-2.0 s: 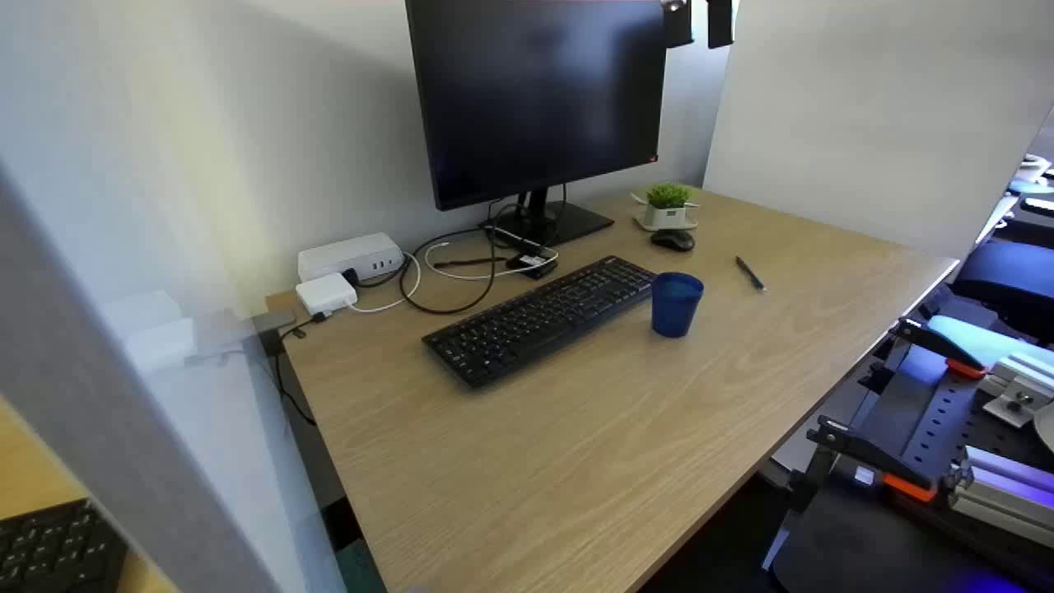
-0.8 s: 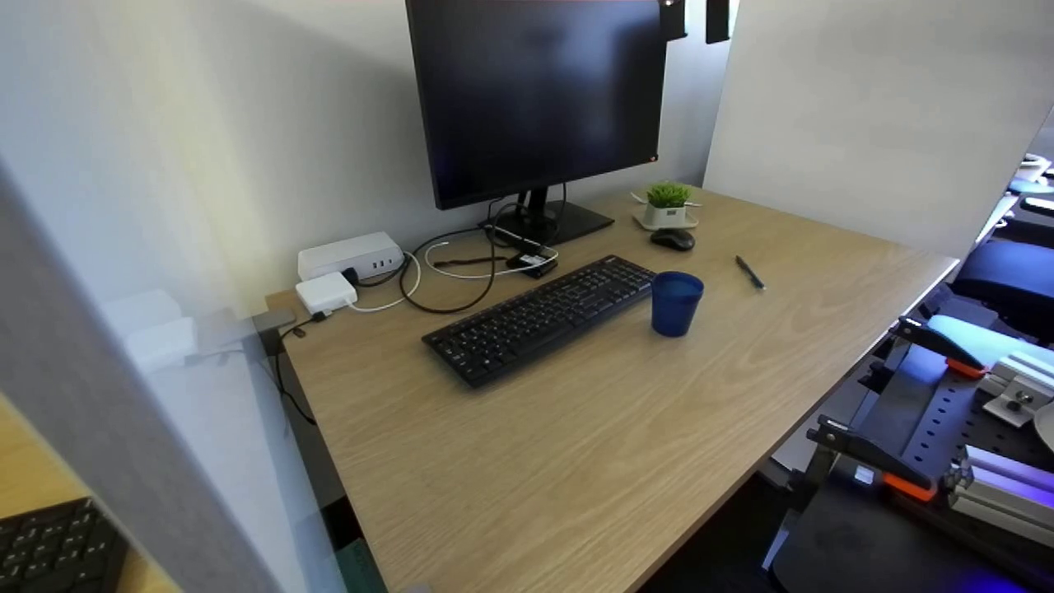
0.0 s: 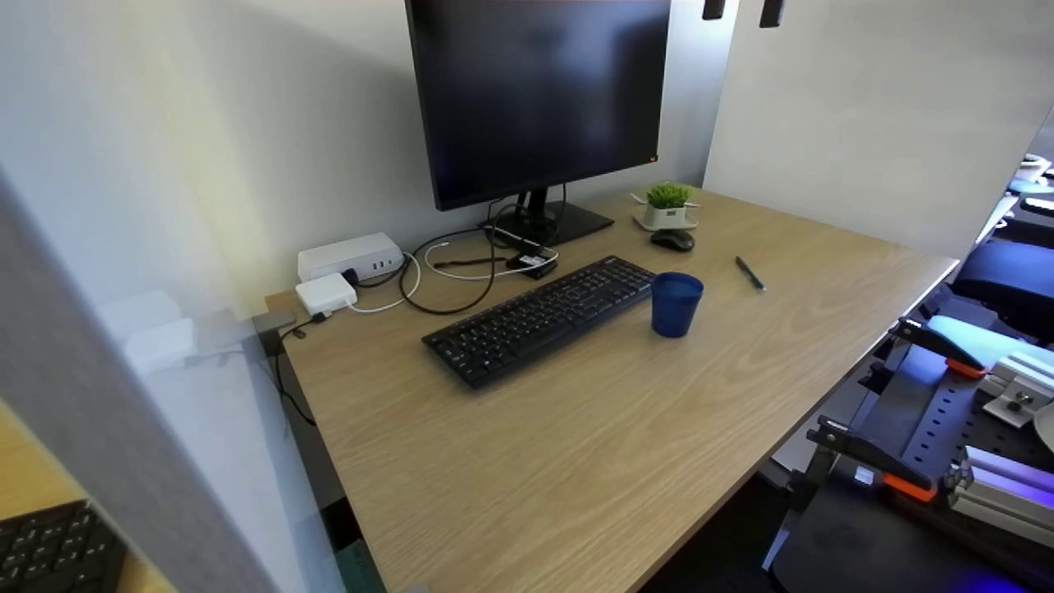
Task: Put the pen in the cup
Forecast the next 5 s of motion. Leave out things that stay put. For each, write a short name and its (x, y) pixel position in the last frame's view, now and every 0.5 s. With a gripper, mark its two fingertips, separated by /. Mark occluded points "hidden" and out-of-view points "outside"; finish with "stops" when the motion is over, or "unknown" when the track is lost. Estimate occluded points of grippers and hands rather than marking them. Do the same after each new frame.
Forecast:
gripper: (762, 26)/(711, 19) (813, 60)/(762, 59) (784, 97)/(734, 95) (772, 149)/(722, 147) (799, 160)/(746, 156) (798, 160)/(745, 156) (806, 181)/(752, 178) (816, 200)/(762, 199) (810, 208)/(759, 208) (816, 226)/(768, 226) (806, 240)/(760, 242)

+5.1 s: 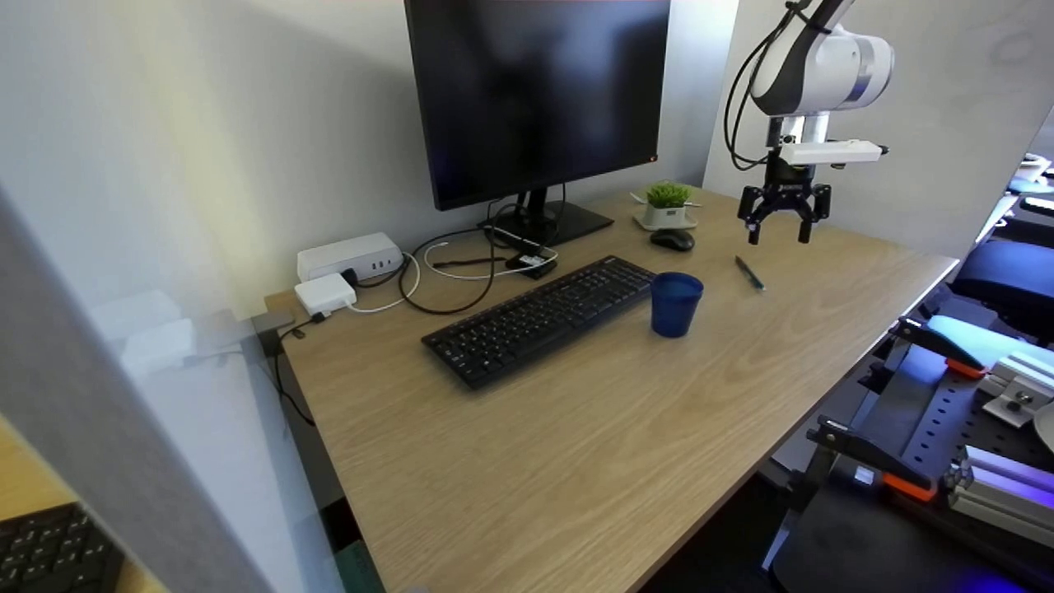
teal pen: (749, 273) (749, 273) (749, 273) (749, 273) (749, 273) (753, 273) (754, 258) (753, 235) (744, 217) (727, 203) (710, 199)
gripper: (803, 241)/(758, 244) (792, 257)/(748, 260) (786, 268)/(741, 270) (781, 279)/(736, 280) (779, 284)/(745, 284) (769, 283)/(759, 283) (758, 277)/(754, 277) (763, 244)/(759, 244) (765, 213)/(760, 212) (751, 189)/(746, 187) (730, 192)/(725, 189)

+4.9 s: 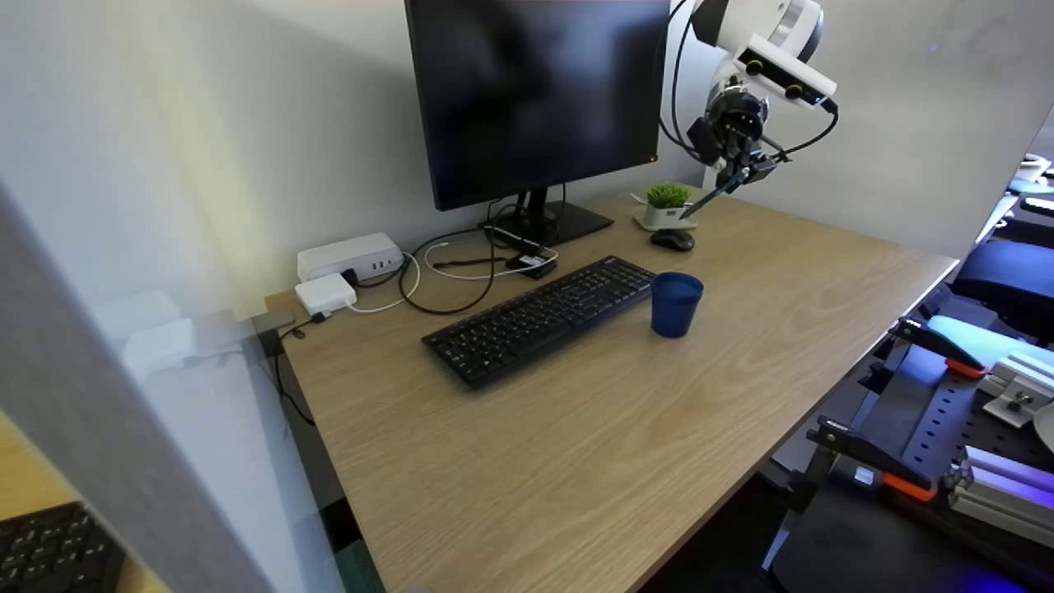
teal pen: (711, 198) (710, 204) (716, 212) (721, 222) (726, 229) (732, 243) (730, 259) (720, 261) (716, 267) (714, 278) (708, 285)
gripper: (731, 190)/(726, 187) (725, 199)/(720, 196) (734, 205)/(729, 202) (739, 209)/(733, 206) (746, 215)/(740, 212) (756, 230)/(751, 228) (753, 249)/(748, 247) (740, 250)/(735, 248) (739, 257)/(733, 255) (738, 270)/(733, 268) (737, 271)/(729, 269)

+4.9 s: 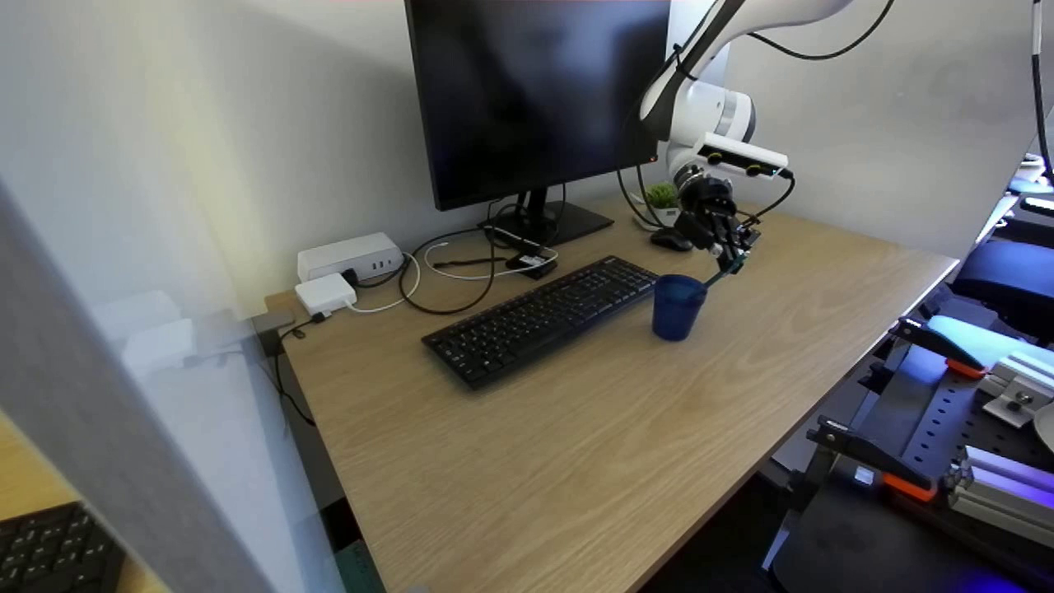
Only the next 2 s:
teal pen: (711, 282) (688, 305) stops
gripper: (736, 271)/(731, 269) (749, 274)/(713, 265) (753, 264)/(700, 252) (757, 230)/(707, 230) (789, 214)/(741, 220)

